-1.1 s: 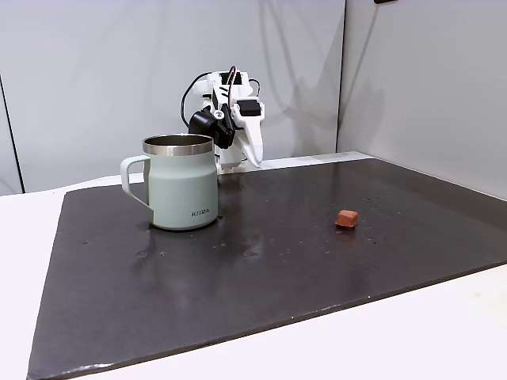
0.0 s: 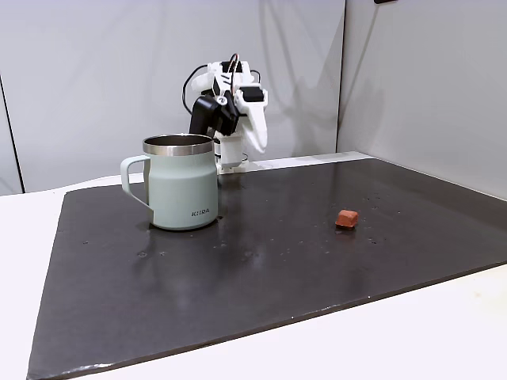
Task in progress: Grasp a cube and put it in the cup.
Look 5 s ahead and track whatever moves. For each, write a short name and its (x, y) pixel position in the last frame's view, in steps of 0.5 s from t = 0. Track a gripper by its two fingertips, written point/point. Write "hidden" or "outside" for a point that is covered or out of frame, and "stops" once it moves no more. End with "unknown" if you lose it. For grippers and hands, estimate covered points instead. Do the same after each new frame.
small red cube: (346, 218) (346, 218) (346, 218) (346, 218) (346, 218) (346, 218) (346, 218) (343, 218) (340, 216) (342, 167) (280, 67)
gripper: (261, 156)/(261, 156) (282, 121)/(282, 121) (299, 152)/(299, 152) (321, 183)/(321, 183) (332, 180)/(332, 180) (336, 186)/(360, 185) (335, 209)/(363, 212) (339, 226)/(362, 229) (340, 224)/(347, 225) (349, 192)/(356, 191) (294, 71)/(298, 64)

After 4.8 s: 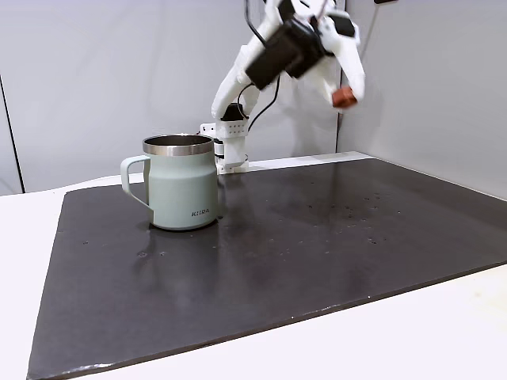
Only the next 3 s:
small red cube: (345, 97) (205, 48) (146, 108) (154, 131) (166, 131) hidden hidden
gripper: (344, 113)/(350, 108) (196, 59)/(196, 51) (152, 118)/(150, 116) (159, 140)/(158, 140) (170, 141)/(170, 141) (175, 141)/(177, 141) unknown

